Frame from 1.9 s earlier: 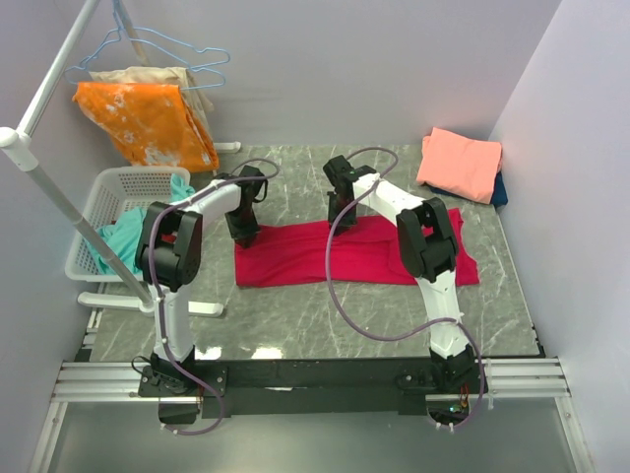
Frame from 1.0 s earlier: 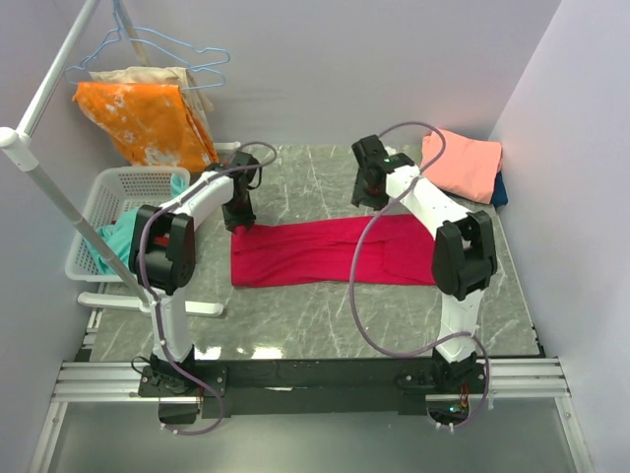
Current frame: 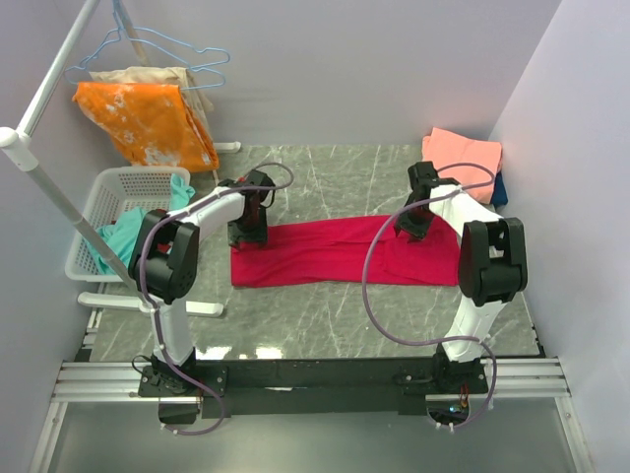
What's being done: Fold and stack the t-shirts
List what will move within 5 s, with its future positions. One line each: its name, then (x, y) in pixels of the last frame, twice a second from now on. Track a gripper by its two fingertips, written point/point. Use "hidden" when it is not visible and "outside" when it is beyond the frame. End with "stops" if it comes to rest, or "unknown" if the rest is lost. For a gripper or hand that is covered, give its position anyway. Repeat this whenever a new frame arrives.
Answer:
robot's left gripper: (240, 249)/(258, 248) (239, 256)/(254, 254) (245, 255)/(249, 254) (235, 254)/(238, 254) (234, 253)/(237, 252) (227, 255)/(231, 255) (228, 238)/(231, 237) (230, 245)/(242, 242) (237, 248)/(248, 246) (240, 253)/(241, 253) (234, 239)/(234, 238)
robot's right gripper: (399, 236)/(408, 241) (397, 238)/(406, 243) (397, 239)/(405, 243) (395, 240)/(401, 243) (396, 251)/(403, 253) (402, 252)/(410, 253) stops

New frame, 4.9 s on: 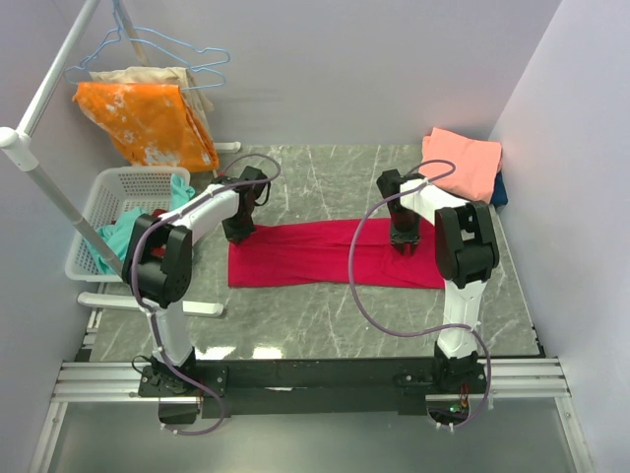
red t-shirt: (349, 253) (350, 253) (350, 252) (350, 252) (350, 252) (342, 259) (338, 261) (328, 256) (317, 251) (316, 249) (321, 246)
robot's left gripper: (235, 243)/(236, 243) (232, 243)/(233, 242) (214, 235)/(238, 229) (231, 231)/(255, 227) (236, 249)/(259, 245) (224, 268)/(248, 264) (221, 276)/(246, 273) (220, 275)/(245, 273) (227, 267)/(252, 266) (253, 238)/(278, 238) (309, 211)/(329, 214)
robot's right gripper: (406, 253)/(412, 254) (406, 253)/(412, 254) (406, 252)/(412, 252) (407, 237)/(416, 239) (411, 242)/(419, 245) (416, 245)/(423, 247) (408, 239)/(411, 240) (392, 215)/(395, 216) (363, 198)/(367, 200) (361, 178)/(363, 179) (397, 157)/(404, 160)

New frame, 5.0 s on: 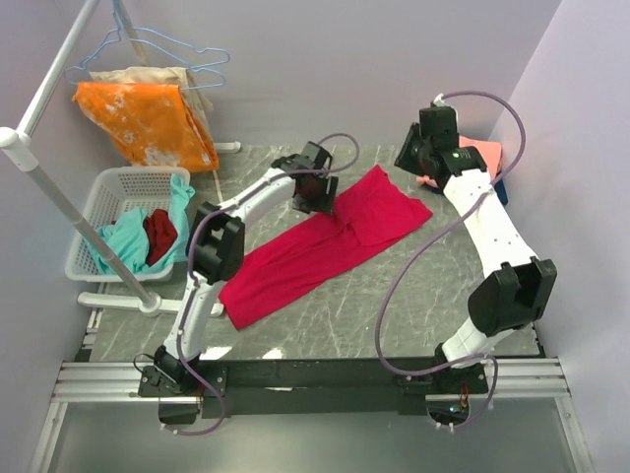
red t-shirt: (322, 245) (322, 245) (323, 245) (319, 236) (308, 232) (307, 232) (306, 232) (310, 236) (321, 251) (325, 262) (324, 260)
robot's left gripper: (311, 213)/(331, 216) (346, 210)/(366, 219) (348, 209)/(369, 220) (339, 197)/(361, 201) (321, 188)/(345, 188) (291, 166)/(317, 164) (243, 171)/(268, 167) (246, 176)/(272, 172) (258, 176)/(283, 174) (315, 187)/(340, 188) (316, 193)/(339, 192)
robot's right gripper: (398, 160)/(405, 163) (422, 199)/(427, 203) (426, 197)/(431, 201) (416, 225)/(421, 229) (372, 256)/(377, 258) (305, 269)/(310, 269) (273, 293)/(284, 288) (284, 306)/(298, 298) (317, 327)/(330, 320) (325, 335)/(338, 329) (324, 329)/(346, 323)

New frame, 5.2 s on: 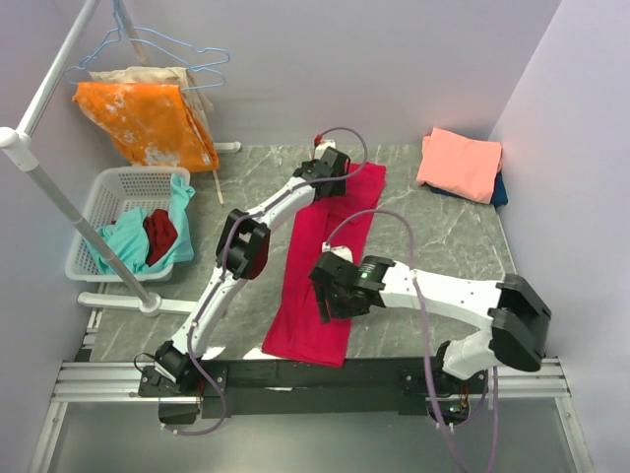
red t-shirt: (324, 259) (317, 252) (312, 246) stops
robot's left gripper: (313, 191)/(335, 190) (291, 186)/(311, 182) (277, 182)/(297, 177) (272, 170)/(298, 166) (247, 234)/(275, 228) (264, 302)/(278, 300) (269, 331)/(281, 329) (275, 341)/(282, 340) (274, 341)/(274, 341) (276, 347)/(276, 347) (270, 333)/(270, 333)
robot's right gripper: (325, 319)/(347, 314) (330, 319)/(353, 314) (332, 318)/(355, 313) (333, 296)/(366, 294) (360, 269)/(379, 274) (347, 285)/(364, 289) (341, 299)/(356, 302) (335, 313)/(350, 315) (335, 329)/(351, 329) (339, 343)/(343, 343) (345, 338)/(345, 338)

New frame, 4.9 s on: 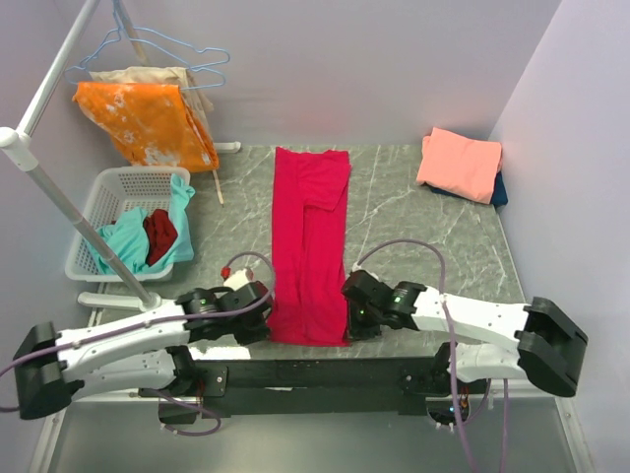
red t-shirt: (310, 247) (309, 238) (310, 220) (309, 208) stops
robot's left gripper: (270, 335)/(270, 335) (268, 320)/(268, 320) (273, 265)/(273, 265) (278, 202)/(278, 202) (270, 191)/(282, 188) (256, 199)/(275, 194) (260, 244)/(275, 241) (270, 243)/(278, 241) (272, 243)/(275, 242) (269, 252)/(273, 250) (272, 253)/(275, 252)
robot's right gripper: (345, 339)/(345, 339) (342, 324)/(342, 324) (348, 260)/(348, 260) (337, 214)/(337, 214) (341, 197)/(347, 199) (346, 203)/(355, 206) (335, 234)/(343, 235) (334, 239)/(342, 240) (339, 240)/(347, 242) (340, 248)/(350, 249) (334, 250)/(342, 252)

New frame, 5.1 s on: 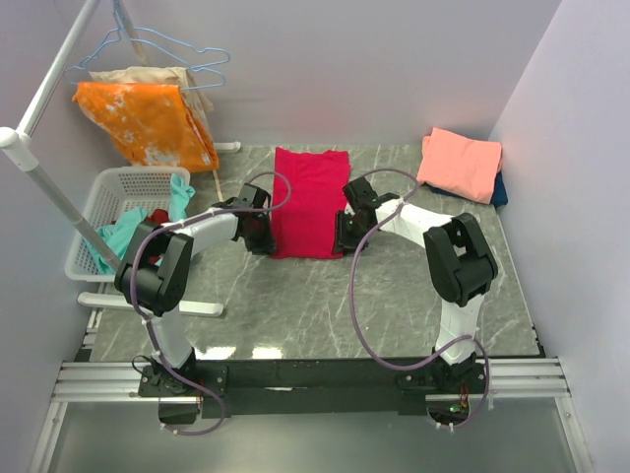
red t-shirt: (309, 204) (309, 205) (301, 211) (301, 217) stops
robot's left gripper: (272, 253)/(276, 252) (271, 249)/(271, 249) (264, 255)/(264, 255) (259, 276)/(263, 274) (261, 256)/(267, 254) (272, 226)/(275, 225) (270, 213)/(274, 211) (269, 207)/(269, 207) (262, 197)/(262, 197) (257, 194)/(259, 194) (244, 205)/(266, 197)
robot's right gripper: (334, 252)/(342, 254) (339, 255)/(339, 255) (340, 256)/(340, 256) (345, 261)/(349, 262) (344, 226)/(349, 227) (332, 244)/(336, 245) (328, 253)/(332, 253) (329, 254)/(332, 254) (328, 254)/(330, 254) (328, 254)/(330, 254) (328, 236)/(334, 237)

